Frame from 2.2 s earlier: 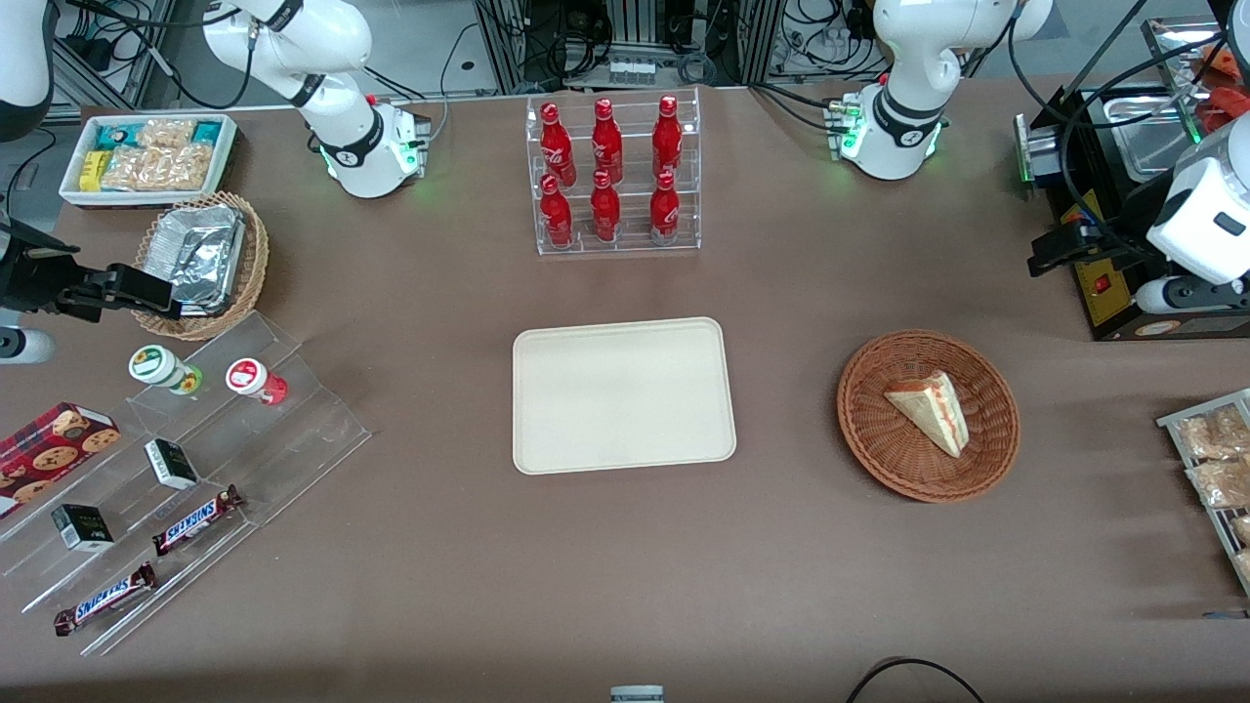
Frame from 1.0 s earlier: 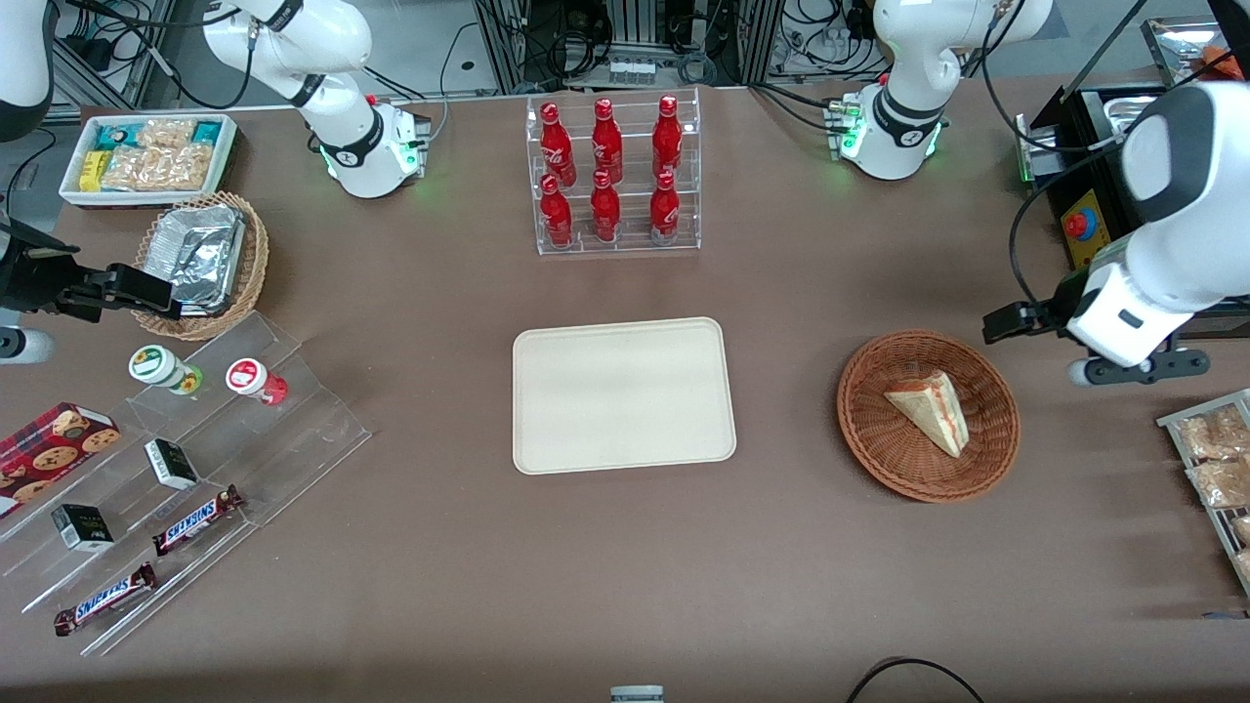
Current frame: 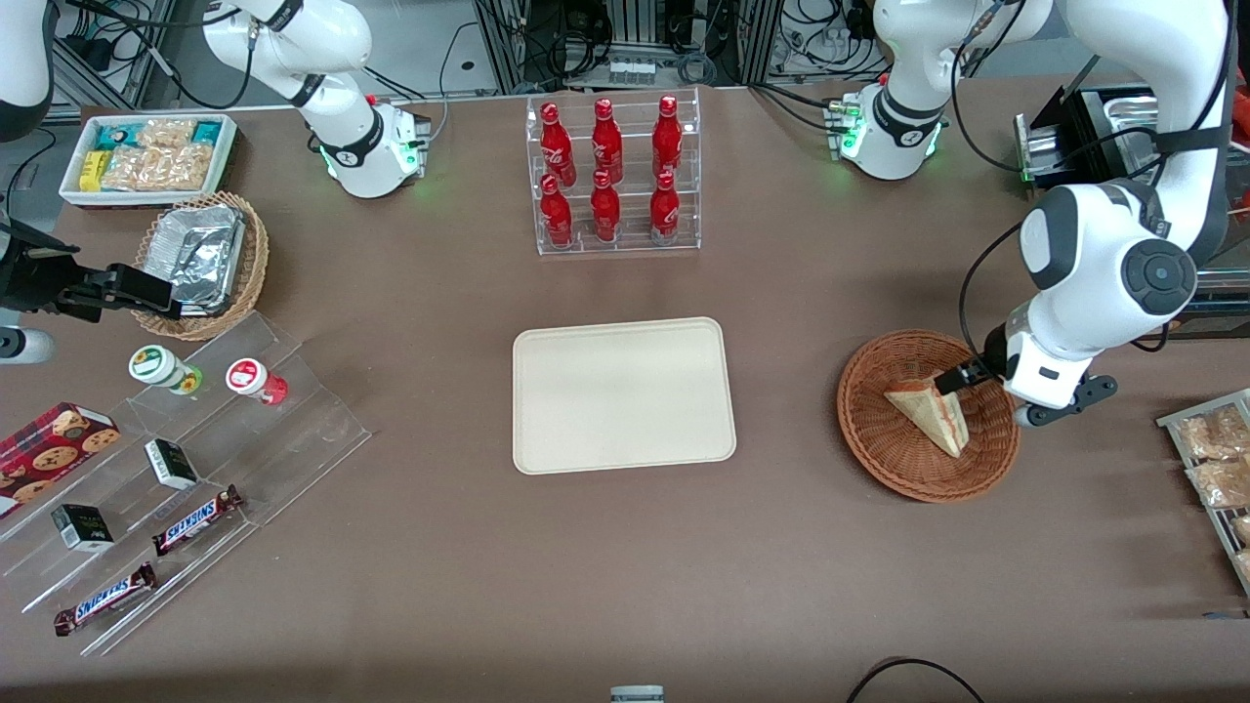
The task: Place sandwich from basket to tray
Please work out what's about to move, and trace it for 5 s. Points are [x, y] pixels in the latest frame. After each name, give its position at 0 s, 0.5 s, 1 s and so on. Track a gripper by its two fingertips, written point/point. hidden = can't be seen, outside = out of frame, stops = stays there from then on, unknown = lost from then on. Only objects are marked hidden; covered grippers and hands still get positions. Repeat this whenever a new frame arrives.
triangular sandwich: [934, 410] [934, 410] [934, 410] [934, 410] [934, 410] [933, 404] [863, 404] [794, 404] [702, 398] [650, 395] [627, 399]
gripper: [942, 390]/[991, 367] [931, 402]/[970, 370] [926, 406]/[963, 373] [918, 412]/[953, 379] [923, 404]/[938, 389] [934, 391]/[941, 385] [880, 389]/[888, 385] [791, 375]/[800, 373] [700, 373]/[709, 372] [647, 369]/[656, 368] [625, 378]/[634, 377]

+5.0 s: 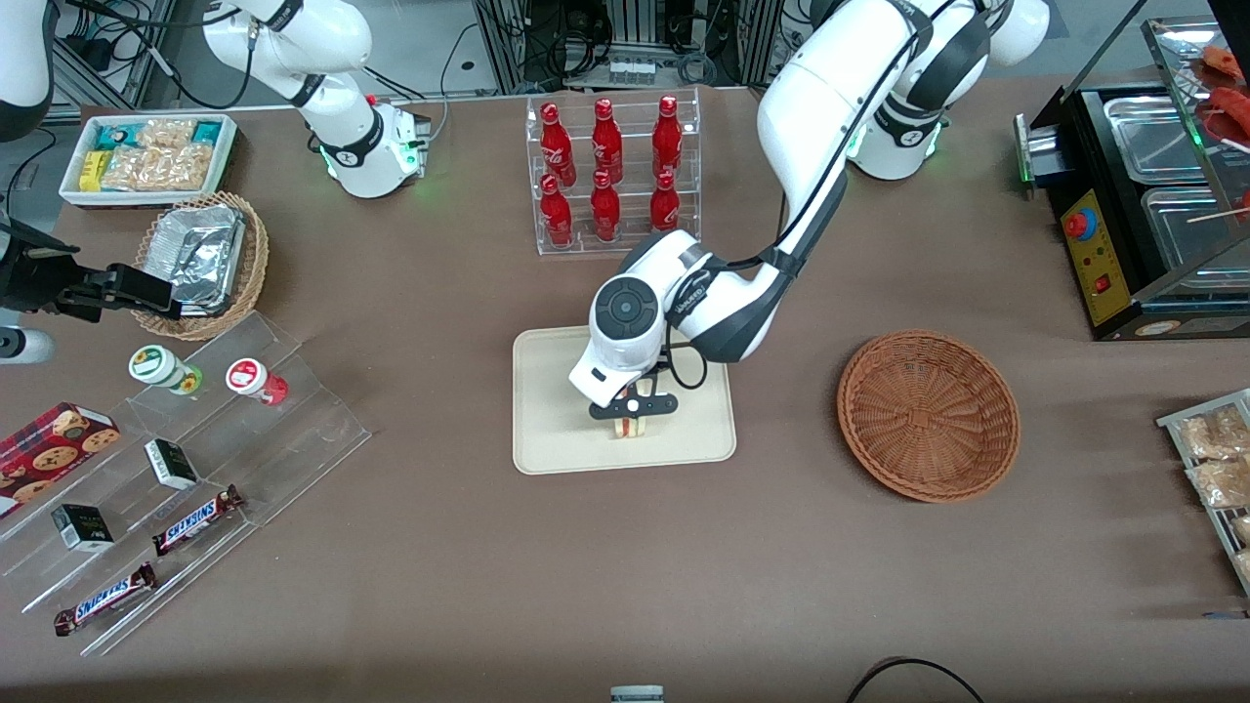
gripper: [625, 377]/[634, 376] [624, 389]/[633, 388] [622, 390]/[631, 388] [608, 392]/[642, 386] [595, 391]/[651, 382] [640, 388]/[703, 382] [752, 406]/[819, 401] [864, 384]/[934, 385] [928, 336]/[999, 336] [988, 299]/[1061, 299] unknown

